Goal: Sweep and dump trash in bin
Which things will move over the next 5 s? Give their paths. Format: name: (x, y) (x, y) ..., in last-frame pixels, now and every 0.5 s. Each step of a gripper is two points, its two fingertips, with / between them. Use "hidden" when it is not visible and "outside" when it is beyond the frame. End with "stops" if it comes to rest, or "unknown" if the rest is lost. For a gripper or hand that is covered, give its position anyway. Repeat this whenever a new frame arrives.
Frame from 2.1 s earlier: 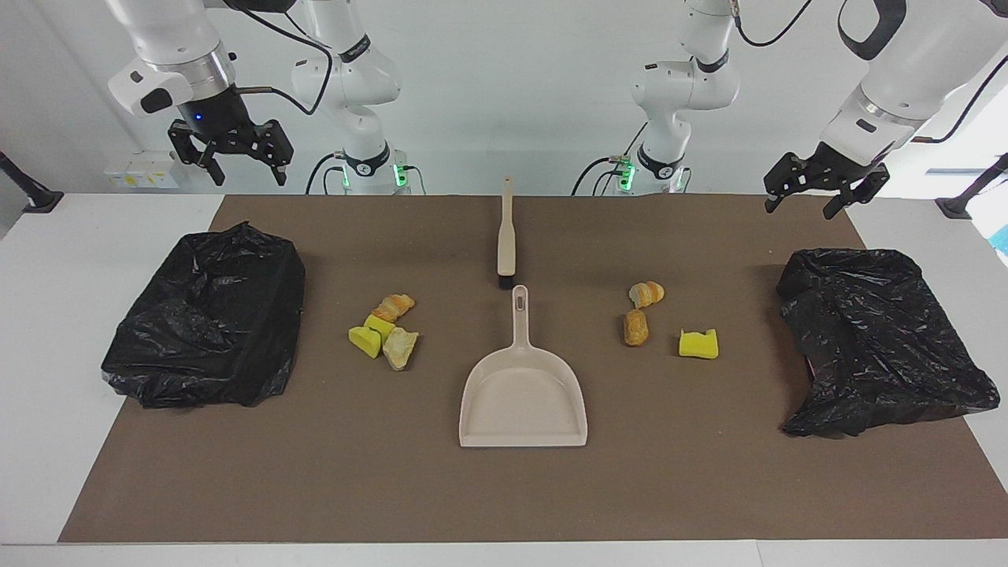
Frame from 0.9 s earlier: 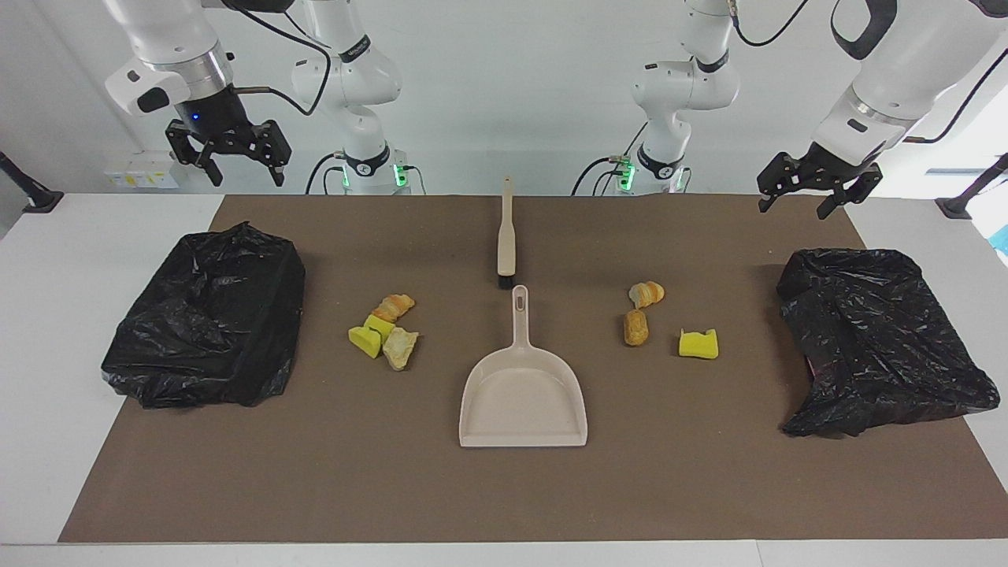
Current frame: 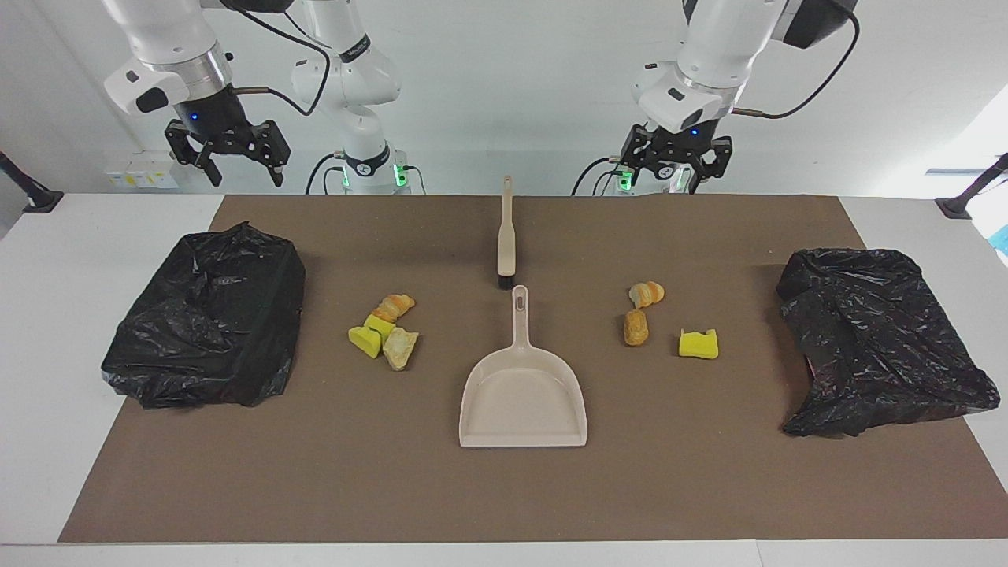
beige hand brush: (506, 243) (506, 243) (506, 243) (506, 243) (506, 243) (506, 243) (510, 245) (537, 258) (598, 282) (674, 310) (733, 320)
robot's left gripper: (638, 183)/(691, 190) (565, 156)/(615, 163) (512, 152)/(556, 160) (497, 183)/(536, 190) (486, 197)/(522, 203) (484, 202)/(519, 209) (500, 210)/(510, 212) (528, 221)/(538, 221) (581, 246)/(592, 244) (654, 269)/(666, 267) (733, 277)/(745, 277)
robot's right gripper: (220, 182)/(277, 182) (219, 182)/(276, 182) (219, 182)/(276, 182) (216, 181)/(272, 182) (215, 181)/(272, 182) (216, 181)/(272, 182) (216, 181)/(273, 182) (217, 181)/(273, 182) (266, 185)/(323, 182) (374, 251)/(426, 248) (477, 295)/(523, 299)

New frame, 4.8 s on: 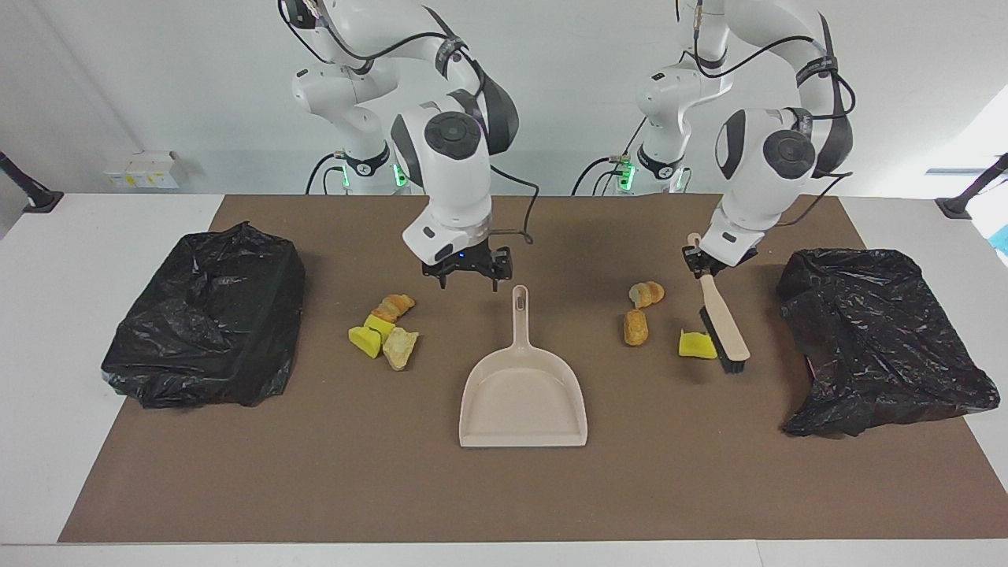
beige hand brush: (721, 318) (748, 321) (699, 320) (682, 318) (710, 312) (697, 313) (687, 315) (661, 314) (598, 293) (617, 282) (665, 274)
beige dustpan: (523, 389) (523, 389) (523, 389) (518, 387) (524, 375) (510, 324) (520, 298) (546, 299) stops
brown bread roll: (635, 326) (635, 326) (635, 326) (619, 315) (619, 315) (619, 315) (619, 315) (618, 313) (567, 292) (549, 285) (548, 284)
large yellow sponge piece: (698, 343) (698, 343) (669, 337) (638, 339) (638, 339) (638, 339) (638, 339) (628, 334) (566, 320) (545, 315) (545, 314)
robot's left gripper: (700, 276)/(712, 275) (732, 282)/(744, 282) (696, 279)/(708, 281) (682, 276)/(694, 279) (696, 273)/(708, 273) (688, 268)/(699, 268) (676, 275)/(688, 276) (654, 277)/(665, 278) (587, 257)/(598, 259) (605, 248)/(616, 249) (658, 238)/(668, 235)
robot's right gripper: (445, 284)/(492, 287) (495, 305)/(540, 308) (499, 313)/(540, 315) (511, 318)/(527, 318) (498, 304)/(513, 301) (437, 254)/(449, 244) (453, 263)/(459, 251) (485, 276)/(490, 265) stops

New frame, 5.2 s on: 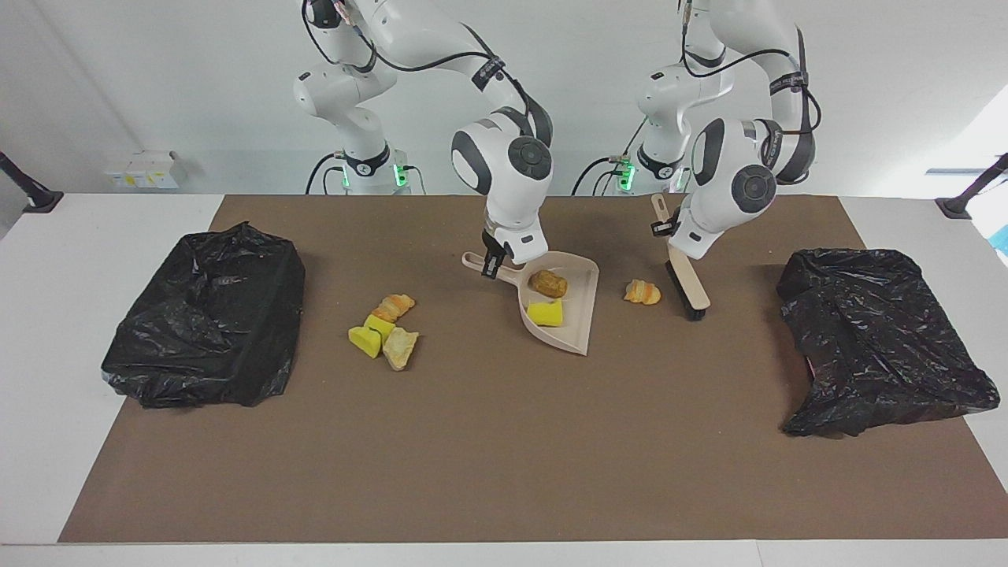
beige hand brush: (684, 271) (625, 264) (593, 262) (625, 272) (614, 269) (545, 247) stops
beige dustpan: (551, 299) (551, 299) (551, 299) (532, 295) (436, 281) (273, 261) (187, 258) (167, 261) (165, 266) (160, 263) (169, 214)
small toy croissant: (641, 291) (602, 286) (560, 280) (541, 275) (452, 262) (300, 243) (214, 243) (204, 245) (224, 255) (261, 258) (266, 258)
brown bread roll: (547, 283) (544, 284) (541, 287) (520, 286) (423, 271) (264, 250) (176, 247) (176, 253) (204, 267) (233, 286) (235, 288)
large yellow sponge piece: (545, 313) (545, 313) (545, 313) (523, 310) (422, 297) (256, 277) (169, 273) (173, 278) (210, 292) (230, 307) (230, 310)
robot's left gripper: (662, 234)/(672, 232) (605, 227)/(616, 226) (569, 221)/(580, 221) (621, 242)/(632, 241) (602, 235)/(612, 234) (532, 212)/(542, 212) (526, 213)/(541, 212) (550, 240)/(586, 234) (622, 288)/(661, 280) (684, 310)/(728, 306) (742, 284)/(790, 284)
robot's right gripper: (488, 276)/(492, 265) (488, 276)/(492, 265) (487, 276)/(491, 265) (480, 274)/(485, 262) (373, 234)/(382, 222) (198, 228)/(210, 216) (91, 214)/(104, 203) (64, 220)/(75, 207) (68, 231)/(75, 217) (65, 230)/(71, 215) (58, 158)/(69, 144)

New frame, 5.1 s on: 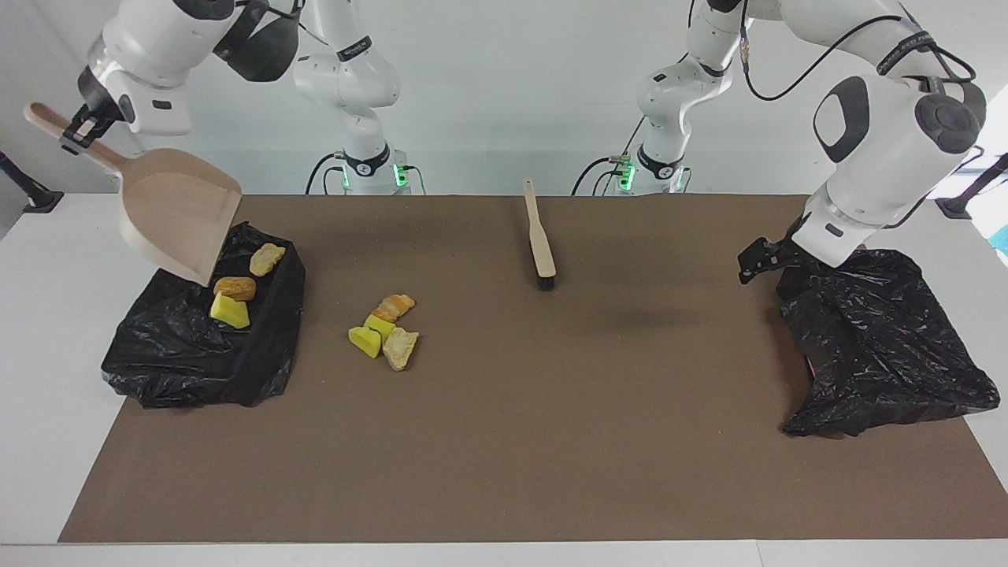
beige hand brush: (540, 244) (540, 244) (540, 244) (540, 244) (540, 244) (540, 244) (540, 244) (540, 244) (540, 244) (540, 244) (517, 239)
beige dustpan: (170, 206) (311, 218) (436, 259) (526, 327) (546, 355) (558, 375) stops
robot's left gripper: (746, 278)/(795, 279) (749, 265)/(800, 265) (749, 265)/(800, 265) (750, 269)/(801, 268) (750, 251)/(805, 251) (761, 235)/(819, 237) (764, 235)/(822, 237) (764, 235)/(822, 237) (765, 235)/(822, 237) (760, 234)/(818, 238) (697, 262)/(753, 270)
robot's right gripper: (70, 147)/(82, 134) (233, 150)/(248, 143) (392, 180)/(408, 177) (507, 257)/(523, 256) (540, 299)/(555, 297) (528, 298)/(567, 294) (506, 209)/(550, 202) (507, 194)/(545, 184) (515, 212)/(548, 200) (524, 212)/(536, 209) (506, 202)/(517, 200)

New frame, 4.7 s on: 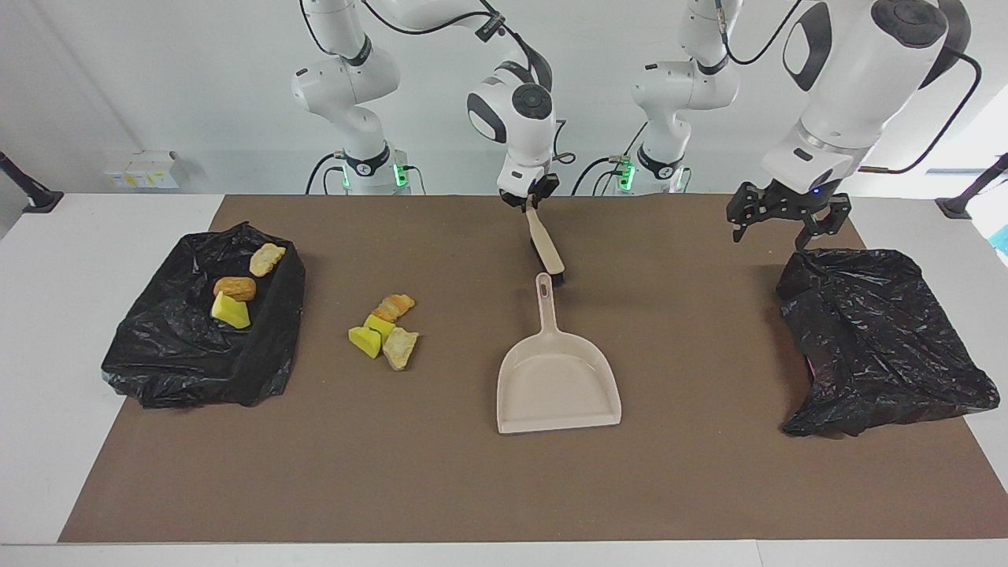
beige hand brush: (543, 243) (499, 236) (408, 268) (361, 307) (358, 321) (411, 308) (409, 287) (383, 276) (398, 277) (443, 274) (481, 260)
beige dustpan: (558, 375) (558, 375) (558, 375) (558, 375) (558, 375) (577, 381) (587, 387) (590, 359) (567, 342) (540, 327) (530, 323)
orange toy croissant: (392, 307) (392, 307) (392, 307) (392, 307) (399, 302) (421, 279) (425, 277) (425, 277) (425, 277) (461, 276) (492, 276)
yellow-green sponge piece: (380, 326) (380, 326) (380, 326) (380, 326) (389, 321) (438, 302) (458, 296) (458, 296) (458, 296) (478, 303) (513, 317)
yellow-green sponge piece: (364, 340) (364, 340) (364, 340) (364, 340) (376, 334) (430, 317) (444, 310) (444, 310) (444, 310) (461, 308) (492, 308)
pale bread chunk: (400, 346) (400, 346) (400, 346) (400, 346) (404, 347) (443, 342) (455, 335) stops
robot's left gripper: (739, 238)/(797, 245) (667, 282)/(721, 291) (582, 312)/(630, 319) (525, 310)/(568, 312) (529, 313)/(563, 313) (561, 318)/(576, 318) (623, 323)/(636, 332) (654, 331)/(660, 345) (627, 321)/(630, 333) (596, 306)/(599, 318) (585, 302)/(588, 313)
robot's right gripper: (524, 210)/(534, 207) (481, 198)/(492, 196) (399, 223)/(412, 223) (337, 273)/(350, 272) (337, 278)/(349, 276) (395, 267)/(407, 265) (408, 239)/(420, 239) (383, 230)/(395, 231) (397, 231)/(408, 232) (448, 236)/(459, 237) (492, 222)/(502, 223)

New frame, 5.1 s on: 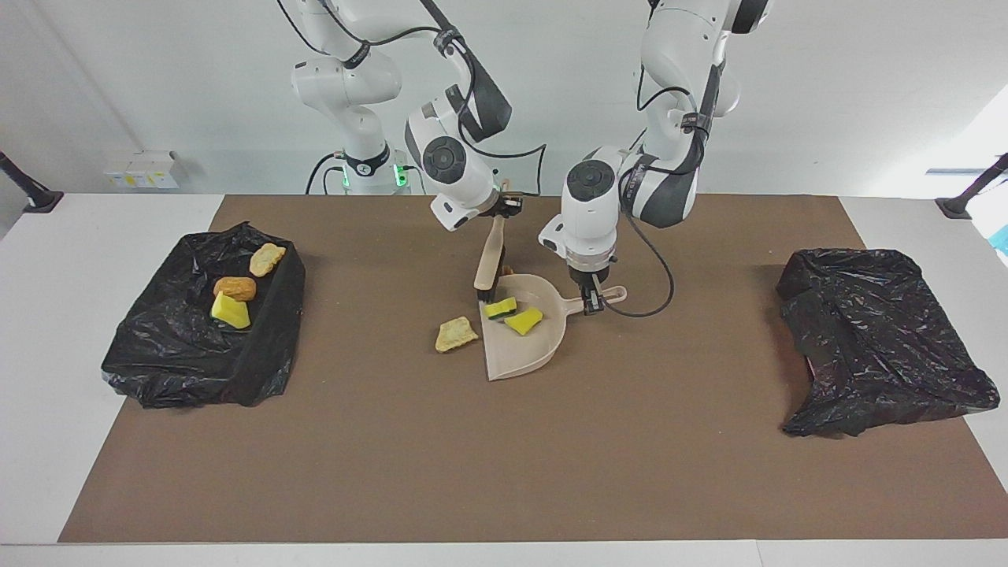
beige hand brush: (490, 255) (459, 283) (428, 310) (471, 292) (480, 268) (429, 287) (442, 296) (472, 278) (458, 229) (461, 202) (468, 219)
beige dustpan: (529, 323) (534, 328) (539, 334) (532, 330) (527, 329) (525, 325) (528, 321) (528, 321) (533, 334) (587, 344) (673, 334)
yellow-green sponge piece: (523, 321) (529, 326) (535, 331) (535, 327) (535, 326) (536, 322) (539, 323) (542, 335) (550, 352) (605, 367) (691, 359)
yellow-green sponge piece: (501, 309) (507, 315) (513, 321) (515, 320) (515, 318) (516, 314) (521, 311) (524, 313) (534, 326) (589, 334) (674, 324)
pale bread chunk: (455, 334) (458, 333) (460, 332) (470, 325) (471, 314) (464, 315) (478, 299) (501, 294) (512, 303) (564, 308) (646, 296)
robot's left gripper: (586, 302)/(589, 314) (600, 307)/(605, 319) (596, 305)/(602, 317) (587, 301)/(592, 313) (582, 303)/(587, 315) (585, 305)/(588, 316) (588, 303)/(591, 314) (583, 300)/(587, 311) (590, 315)/(594, 327) (651, 330)/(656, 343) (744, 320)/(750, 334)
robot's right gripper: (495, 214)/(506, 215) (426, 224)/(438, 223) (400, 272)/(411, 268) (451, 257)/(461, 253) (467, 228)/(478, 224) (396, 253)/(408, 250) (427, 258)/(437, 254) (466, 240)/(476, 237) (442, 197)/(454, 194) (450, 163)/(462, 160) (456, 181)/(467, 179)

